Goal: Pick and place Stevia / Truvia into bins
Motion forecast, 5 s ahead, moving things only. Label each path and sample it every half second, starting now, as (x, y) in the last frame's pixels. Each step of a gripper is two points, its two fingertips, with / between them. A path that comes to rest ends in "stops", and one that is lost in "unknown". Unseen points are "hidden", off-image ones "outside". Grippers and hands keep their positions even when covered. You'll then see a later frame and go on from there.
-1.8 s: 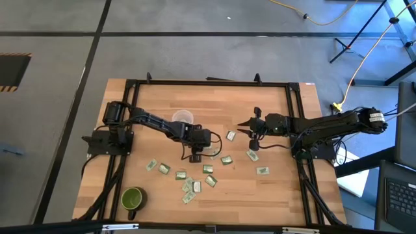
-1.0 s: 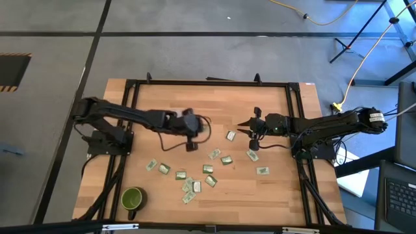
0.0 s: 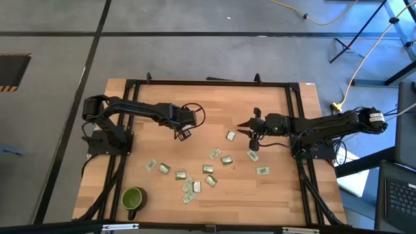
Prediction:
green and white sweetener packet: (231, 135) (231, 135) (230, 135) (229, 135) (228, 134) (227, 134) (224, 138) (222, 143) stops
robot's left gripper: (179, 122)/(180, 123) (186, 117)/(188, 120) (192, 120)/(193, 123) (194, 124)/(196, 127) (194, 124)/(196, 127) (194, 124)/(196, 127) (201, 127)/(202, 130) (215, 132)/(215, 136) (219, 139)/(218, 143) stops
robot's right gripper: (237, 131)/(238, 126) (235, 135)/(235, 131) (231, 139)/(232, 135) (228, 137)/(228, 134) (228, 135)/(228, 135) (226, 130)/(226, 130) (218, 135)/(218, 135) (221, 146)/(220, 146) stops

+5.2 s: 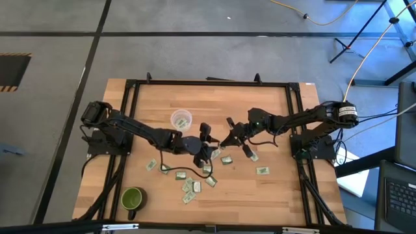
green and white sweetener packet: (220, 145) (220, 144) (220, 144) (219, 144) (218, 143) hidden hidden hidden hidden (185, 122) (185, 122)
robot's left gripper: (219, 142)/(217, 147) (219, 142)/(218, 147) (220, 143)/(219, 147) (220, 145)/(220, 146) (219, 146)/(219, 146) (200, 123)/(200, 123) (189, 121)/(189, 121) (187, 121)/(187, 121) (184, 121)/(186, 124) (165, 147)/(166, 148) (157, 160)/(158, 161)
robot's right gripper: (220, 146)/(220, 146) (220, 144)/(220, 144) (220, 144)/(220, 144) (220, 144)/(220, 144) (219, 144)/(218, 140) (223, 137)/(222, 130) (224, 140)/(222, 133) stops

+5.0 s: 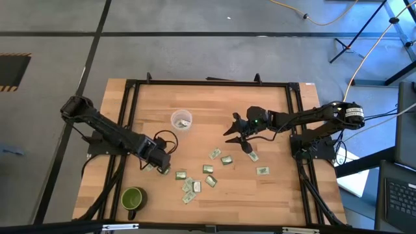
green and white sweetener packet: (151, 164) hidden hidden hidden hidden hidden hidden hidden hidden (183, 122) (183, 122)
robot's left gripper: (157, 160)/(158, 161) (154, 161)/(155, 162) (153, 163)/(153, 163) (153, 162)/(154, 163) (153, 162)/(154, 163) (158, 161)/(158, 161) (178, 120)/(178, 121) (182, 116)/(182, 116) (182, 117)/(183, 119) (180, 142)/(181, 144) (166, 160)/(168, 161)

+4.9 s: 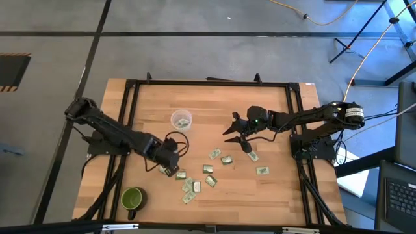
robot's left gripper: (169, 159)/(170, 161) (162, 163)/(164, 165) (162, 162)/(164, 164) (161, 163)/(163, 165) (160, 164)/(162, 166) (161, 165)/(161, 166) (165, 168)/(167, 170) (168, 168)/(170, 170) (169, 169)/(170, 169) (177, 151)/(177, 151) (178, 119)/(178, 119)

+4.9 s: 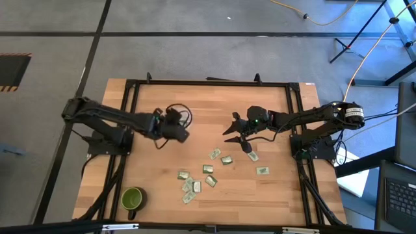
robot's left gripper: (179, 121)/(179, 121) (180, 117)/(180, 117) (179, 113)/(180, 115) (188, 155)/(188, 158) (181, 168)/(181, 172) (179, 171)/(180, 175) (179, 174)/(179, 174) (182, 159)/(182, 159) (183, 124)/(183, 124) (179, 122)/(180, 123) (179, 110)/(182, 113)

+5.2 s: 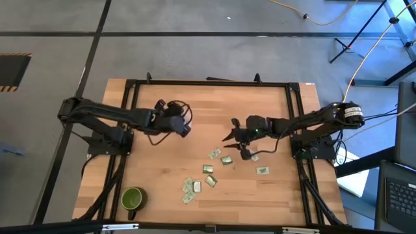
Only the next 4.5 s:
green and white sweetener packet: (214, 153) (214, 153) (214, 153) (214, 153) (214, 153) (213, 152) (211, 143) (222, 144) (187, 122) (181, 124)
robot's left gripper: (182, 111)/(185, 114) (182, 117)/(184, 120) (181, 118)/(184, 122) (181, 118)/(184, 122) (181, 118)/(184, 121) (181, 118)/(184, 121) (189, 124)/(192, 128) (195, 127)/(197, 131) (180, 124)/(183, 128) (180, 127)/(183, 130)
robot's right gripper: (224, 148)/(222, 142) (216, 154)/(215, 150) (211, 159)/(210, 155) (213, 158)/(211, 154) (213, 157)/(212, 155) (212, 155)/(212, 154) (210, 143)/(210, 142) (223, 143)/(222, 141) (191, 123)/(190, 122) (177, 120)/(177, 119)

